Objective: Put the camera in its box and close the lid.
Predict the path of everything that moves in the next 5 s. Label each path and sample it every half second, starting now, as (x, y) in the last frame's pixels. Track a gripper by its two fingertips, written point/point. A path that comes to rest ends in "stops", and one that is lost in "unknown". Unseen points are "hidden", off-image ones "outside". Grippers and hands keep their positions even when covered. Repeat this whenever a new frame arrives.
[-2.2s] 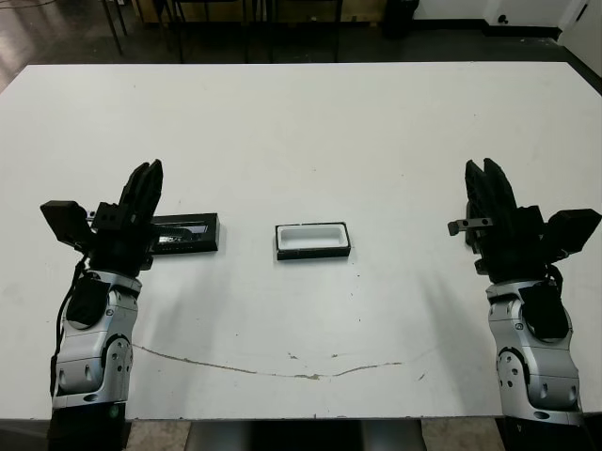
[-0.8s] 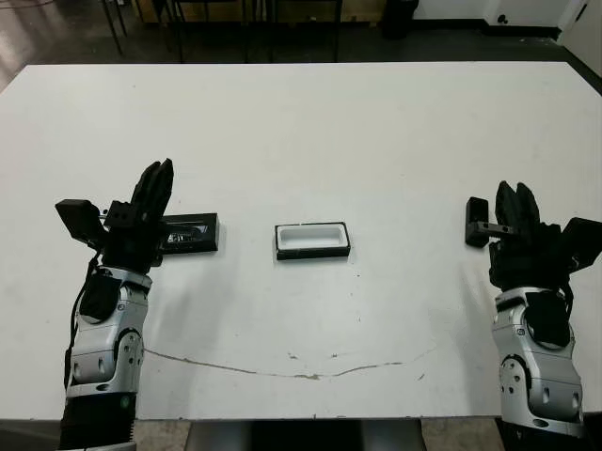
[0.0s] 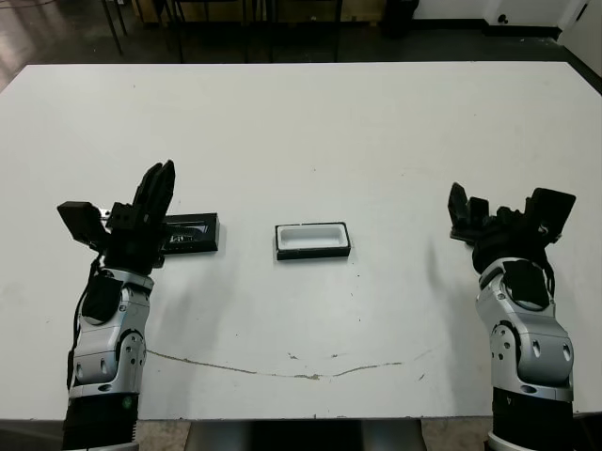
small black camera: (477, 222) (477, 222) (477, 222) (477, 222) (477, 222) (477, 222) (479, 222) (488, 221) (480, 206) (419, 179) (380, 176)
left gripper: (160, 163)/(171, 160) (162, 165)/(172, 163) (162, 165)/(173, 162) (161, 164)/(172, 162) (159, 164)/(170, 162) (159, 164)/(170, 162) (160, 169)/(170, 167) (161, 170)/(171, 168) (162, 172)/(173, 169) stops
right gripper: (455, 183)/(530, 197) (451, 180)/(527, 193) (449, 193)/(522, 202) (446, 202)/(518, 210) (444, 206)/(515, 214) (458, 213)/(502, 219) (464, 217)/(494, 221) (474, 216)/(503, 220) (465, 204)/(496, 204) (406, 189)/(429, 164) (368, 190)/(384, 157)

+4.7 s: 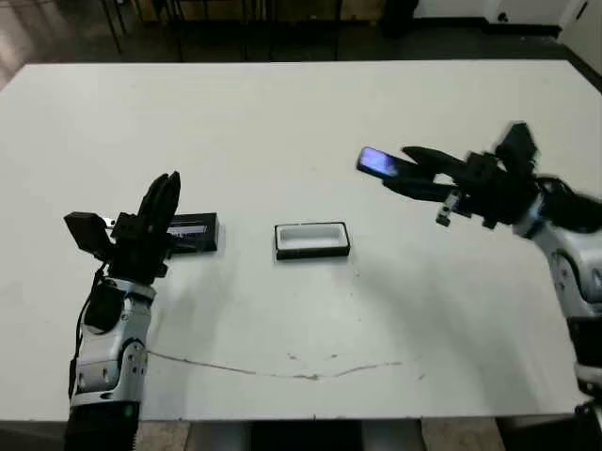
small black camera: (395, 168) (370, 181) (345, 194) (324, 206) (321, 218) (317, 230) (314, 235) stops
left gripper: (167, 174)/(177, 171) (165, 174)/(176, 171) (164, 174)/(174, 172) (163, 175)/(173, 172) (163, 176)/(174, 173) (164, 176)/(175, 174) (164, 178)/(175, 175) (164, 179)/(174, 178) (164, 182)/(174, 179) (148, 178)/(159, 176) (154, 185)/(162, 185)
right gripper: (382, 182)/(402, 148) (359, 194)/(372, 162) (336, 206)/(343, 175) (318, 218)/(318, 189) (316, 230)/(316, 201) (314, 242)/(313, 214) (311, 246)/(309, 220) (307, 245)/(304, 223) (329, 252)/(323, 195) (362, 163)/(412, 117) (379, 167)/(416, 134)

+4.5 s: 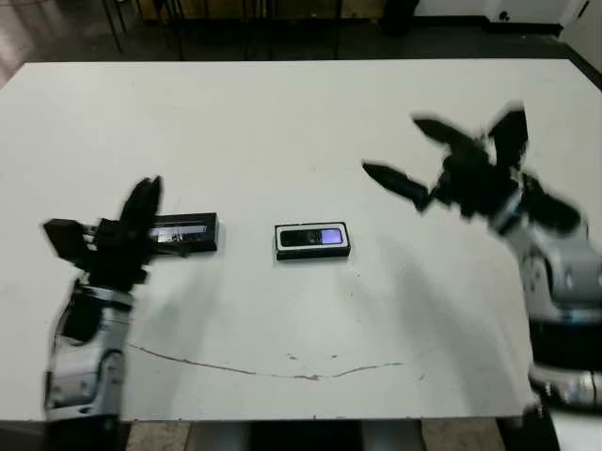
black box lid: (177, 234) (177, 234) (177, 234) (177, 235) (175, 238) (177, 249) (188, 263) stops
left gripper: (148, 178)/(159, 176) (154, 185)/(162, 185) (160, 192)/(166, 194) (162, 201)/(166, 206) (151, 220)/(154, 225) (146, 245)/(149, 250) (159, 262)/(160, 269) (79, 248)/(82, 255) (102, 222)/(145, 234) (136, 225)/(214, 249) (147, 233)/(233, 266)
right gripper: (362, 163)/(412, 117) (379, 167)/(416, 134) (396, 170)/(420, 150) (410, 174)/(423, 165) (407, 181)/(420, 172) (406, 188)/(418, 178) (403, 191)/(415, 182) (406, 190)/(418, 181) stops

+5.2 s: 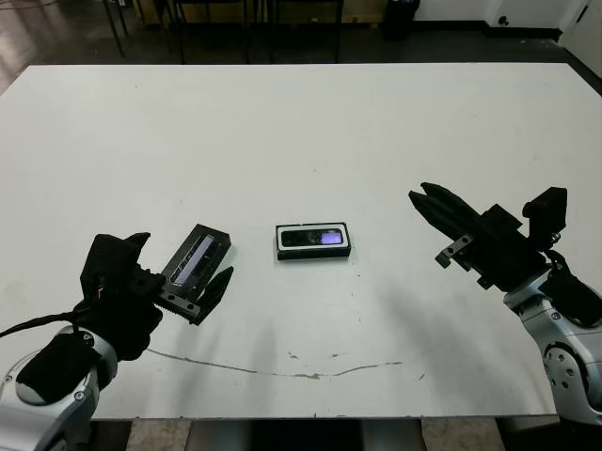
black box lid: (191, 266) (191, 266) (191, 266) (191, 266) (191, 266) (193, 265) (206, 264) (211, 266) stops
left gripper: (150, 233)/(233, 267) (152, 238)/(232, 264) (155, 244)/(231, 263) (158, 252)/(231, 268) (160, 262)/(228, 273) (169, 264)/(218, 274) (184, 263)/(209, 266) (186, 257)/(205, 259) (170, 243)/(214, 264) (168, 250)/(237, 282) (172, 268)/(249, 296)

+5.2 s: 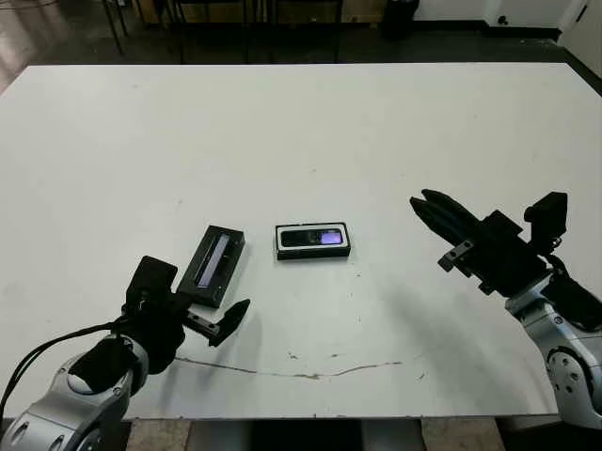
black box lid: (211, 266) (211, 266) (211, 266) (214, 266) (219, 241) (223, 200) (237, 194) (248, 199) (265, 213) (280, 227) (288, 233)
left gripper: (172, 274)/(250, 300) (167, 278)/(242, 295) (176, 280)/(236, 288) (185, 280)/(237, 285) (186, 252)/(239, 266) (186, 205)/(237, 235) (202, 189)/(240, 231) (216, 188)/(244, 234) (232, 204)/(255, 249) (247, 219)/(266, 263) (255, 223)/(272, 268)

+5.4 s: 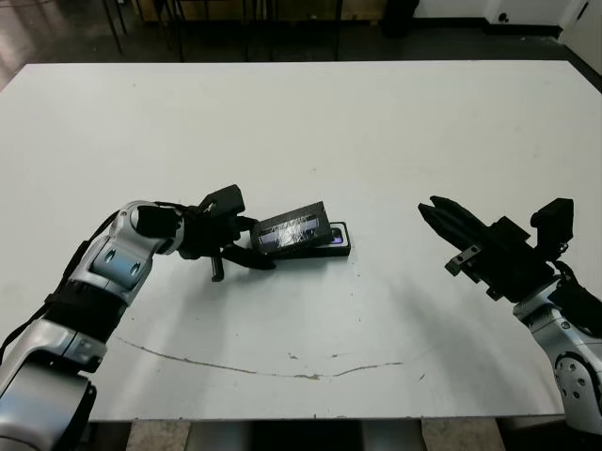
black box lid: (292, 230) (300, 226) (311, 228) (317, 234) (321, 240) (320, 240) (313, 240) stops
left gripper: (259, 221)/(276, 266) (267, 220)/(284, 264) (278, 220)/(293, 263) (284, 218)/(298, 261) (289, 219)/(303, 263) (288, 219)/(298, 268) (264, 220)/(267, 289) (202, 211)/(217, 282) (239, 163)/(276, 195) (299, 198)/(312, 205) (316, 232)/(323, 236)

